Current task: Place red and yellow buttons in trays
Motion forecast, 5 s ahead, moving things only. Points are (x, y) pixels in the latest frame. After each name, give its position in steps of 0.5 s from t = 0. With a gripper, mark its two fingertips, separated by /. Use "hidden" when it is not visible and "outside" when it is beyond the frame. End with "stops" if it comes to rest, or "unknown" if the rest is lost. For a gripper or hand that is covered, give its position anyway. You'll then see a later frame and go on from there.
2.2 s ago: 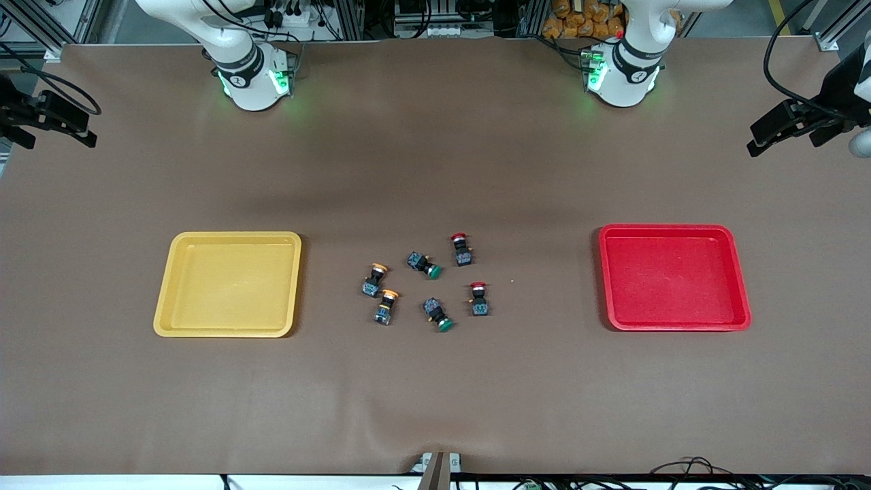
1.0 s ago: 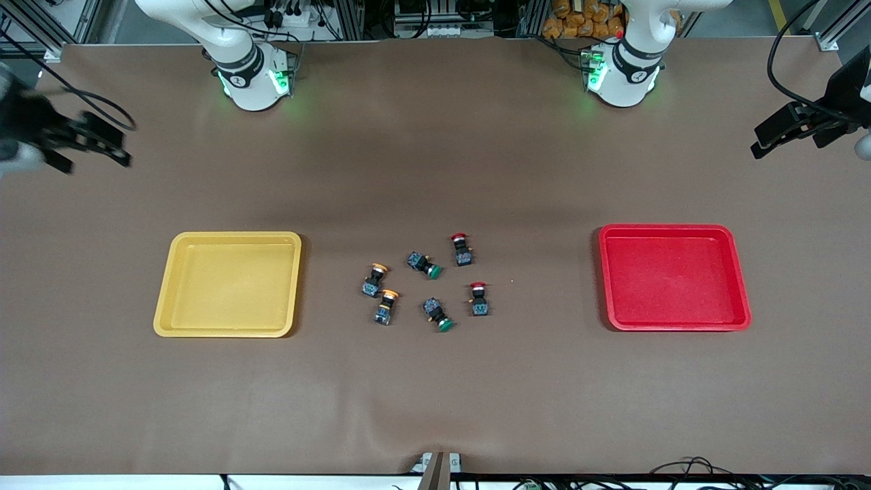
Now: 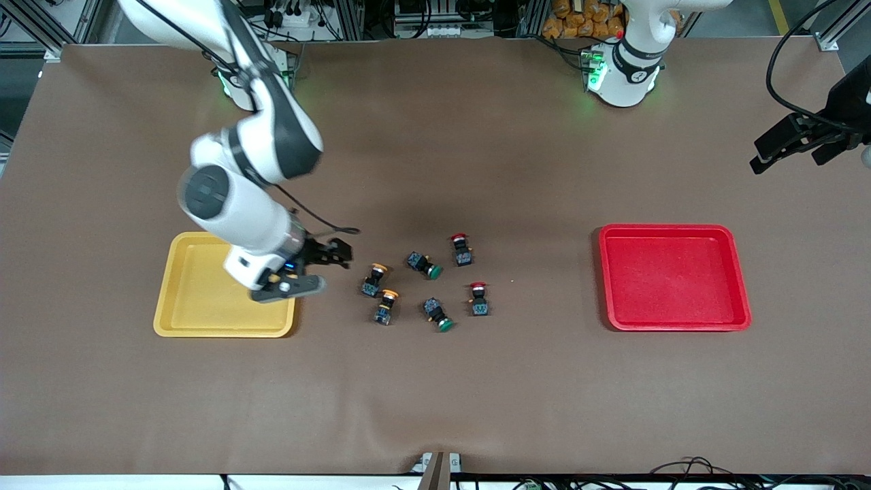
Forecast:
yellow push button: (374, 280) (374, 280) (374, 280) (374, 280) (352, 285) (260, 284) (164, 276) (145, 273) (185, 278) (199, 278) (199, 278)
robot's left gripper: (755, 171)/(812, 162) (731, 169)/(788, 162) (676, 202)/(729, 199) (622, 244)/(670, 236) (540, 274)/(581, 262) (492, 286)/(528, 274) (469, 290)/(503, 279) (464, 297)/(498, 288) (467, 300)/(496, 294) (482, 310)/(494, 308) (535, 299)/(549, 294)
robot's right gripper: (305, 273)/(346, 265) (345, 280)/(381, 274) (366, 277)/(399, 273) (370, 280)/(388, 278) (361, 281)/(376, 279) (261, 289)/(276, 285) (146, 261)/(163, 255) (142, 283)/(158, 278) (181, 277)/(195, 274) (188, 278)/(209, 273) (169, 279)/(203, 270)

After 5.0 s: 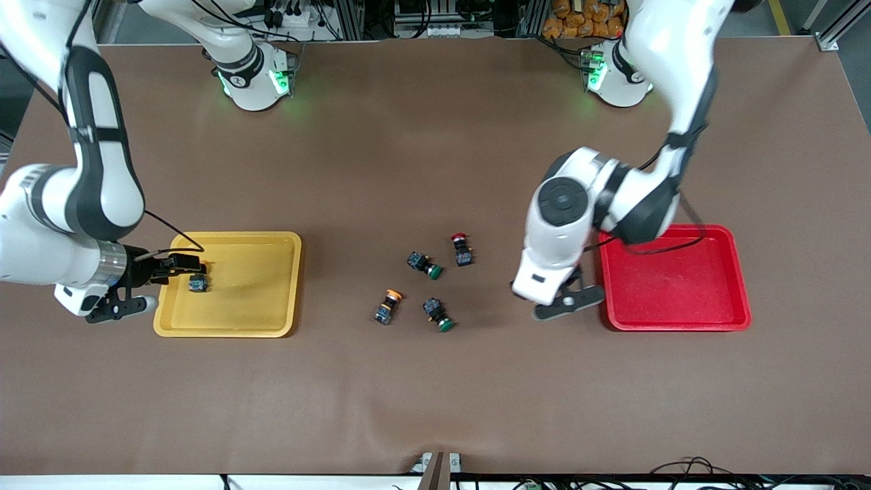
yellow push button: (386, 308) (386, 308) (386, 308) (386, 308) (386, 308) (385, 308) (375, 312) (337, 308) (285, 299) (232, 289) (232, 289)
red push button: hidden (643, 273) (706, 261) (706, 270) (705, 278) stops
robot's left gripper: (538, 298)/(552, 293) (633, 267)/(649, 264) (696, 254)/(712, 254) (719, 270)/(733, 270) (699, 279)/(712, 279) (693, 280)/(715, 280) (692, 283)/(729, 284) (672, 269)/(714, 267) (580, 268)/(620, 258) (495, 271)/(530, 258) (469, 268)/(503, 255)
robot's right gripper: (169, 279)/(204, 270) (292, 275)/(332, 276) (358, 292)/(394, 299) (368, 287)/(402, 296) (371, 291)/(402, 304) (377, 294)/(397, 303) (377, 302)/(388, 306) (348, 279)/(362, 283) (228, 240)/(243, 240) (199, 270)/(211, 269) (235, 282)/(247, 281)

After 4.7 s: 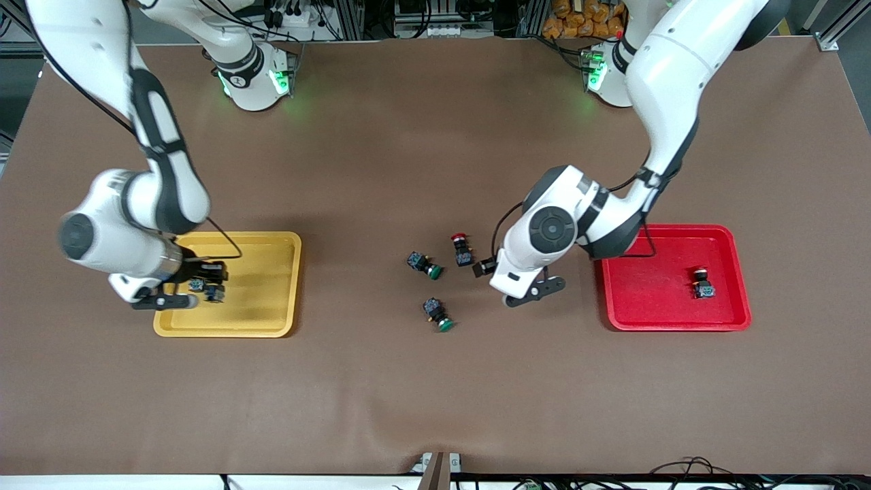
yellow push button: (215, 286) (240, 290) stops
red push button: (461, 249) (461, 249) hidden hidden hidden hidden hidden (664, 270) (671, 276) (652, 284) (647, 287)
robot's left gripper: (484, 271)/(518, 259) (462, 266)/(495, 253) (444, 257)/(475, 244) (452, 259)/(471, 251) (470, 279)/(485, 271) (522, 273)/(540, 265) (604, 277)/(624, 270) (666, 282)/(687, 277) (667, 292)/(687, 290) (648, 294)/(665, 292) (639, 294)/(655, 292)
robot's right gripper: (213, 277)/(225, 276) (237, 283)/(249, 282) (224, 275)/(256, 272) (140, 248)/(182, 239) (79, 238)/(129, 227) (63, 239)/(113, 229) (64, 237)/(115, 227) (49, 237)/(100, 227) (53, 233)/(104, 221) (43, 234)/(96, 222) (44, 234)/(97, 222)

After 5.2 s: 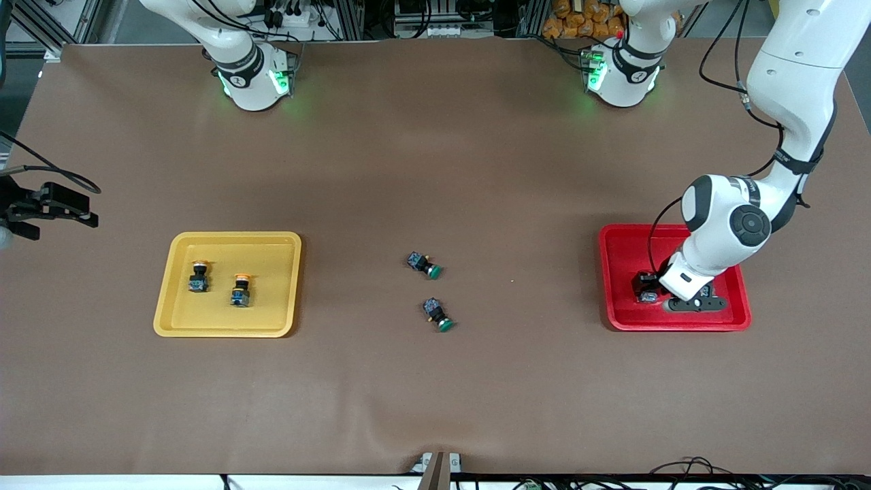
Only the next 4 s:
robot's left gripper: (638, 294)/(662, 293) (661, 297)/(699, 296) (692, 262)/(740, 262) (737, 233)/(795, 232) (742, 232)/(801, 232) (743, 224)/(802, 225) (737, 213)/(797, 214) (727, 188)/(790, 189) (721, 183)/(781, 183)
robot's right gripper: (41, 234)/(95, 222) (31, 234)/(87, 224) (25, 243)/(83, 232) (21, 248)/(80, 237) (20, 251)/(80, 240) (23, 251)/(82, 240) (26, 252)/(86, 240) (19, 253)/(80, 241) (16, 252)/(77, 242)

